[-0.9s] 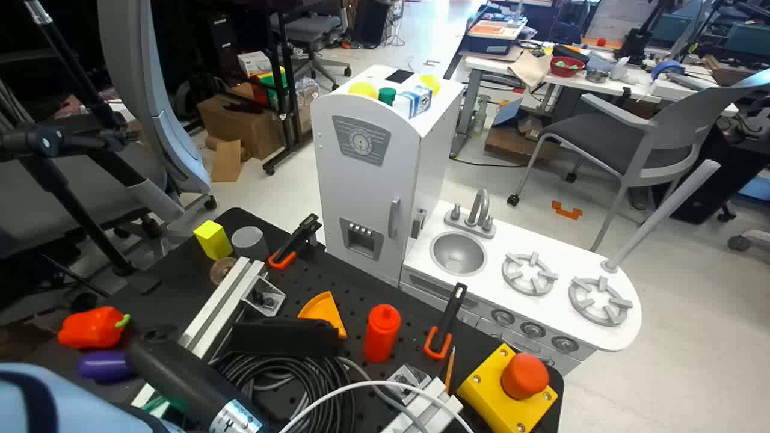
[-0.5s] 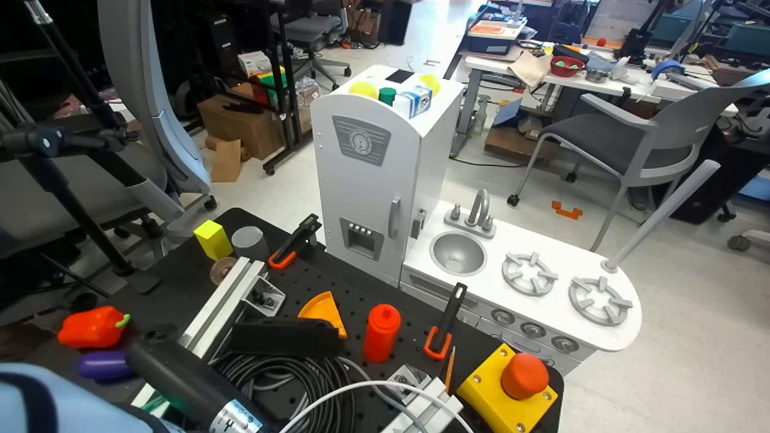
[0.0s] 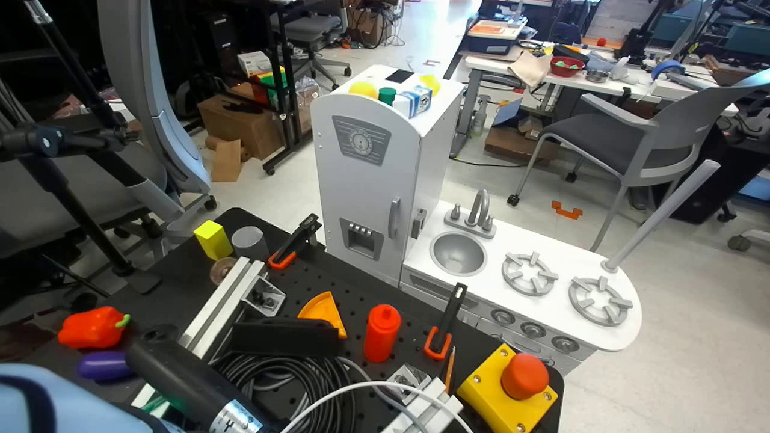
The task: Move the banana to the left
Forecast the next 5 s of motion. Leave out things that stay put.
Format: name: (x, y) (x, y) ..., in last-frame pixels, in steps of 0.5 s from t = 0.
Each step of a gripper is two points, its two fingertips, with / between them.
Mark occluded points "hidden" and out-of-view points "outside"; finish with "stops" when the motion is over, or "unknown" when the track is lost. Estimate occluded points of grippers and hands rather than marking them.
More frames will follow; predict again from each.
gripper: (482, 17)/(396, 7) (498, 38)/(432, 28) (485, 53)/(437, 40) (473, 68)/(435, 54) (464, 80)/(429, 66) (456, 90)/(422, 76) (452, 95)/(421, 81) (454, 99)/(423, 85) (454, 100)/(434, 92) (449, 96)/(439, 92) (436, 95)/(426, 91)

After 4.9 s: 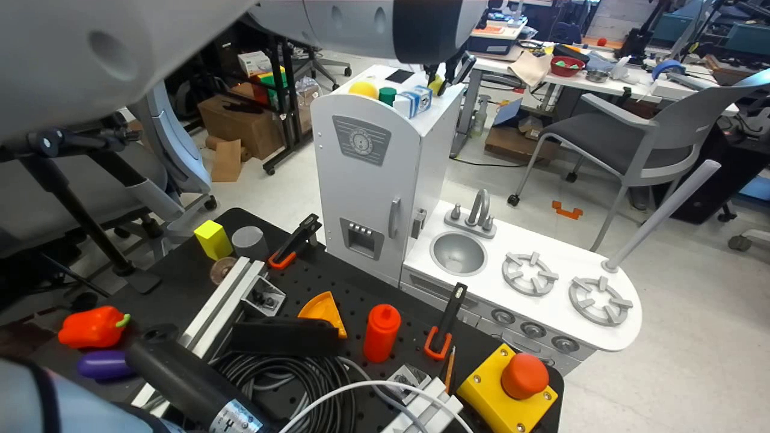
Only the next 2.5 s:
yellow toy banana: (436, 85) (406, 81) (377, 76) (372, 83) stops
gripper: (440, 96)/(430, 92) (407, 79)/(396, 75) (382, 82)/(372, 79) (378, 95)/(368, 92) (382, 97)/(365, 91) (397, 84)/(365, 75)

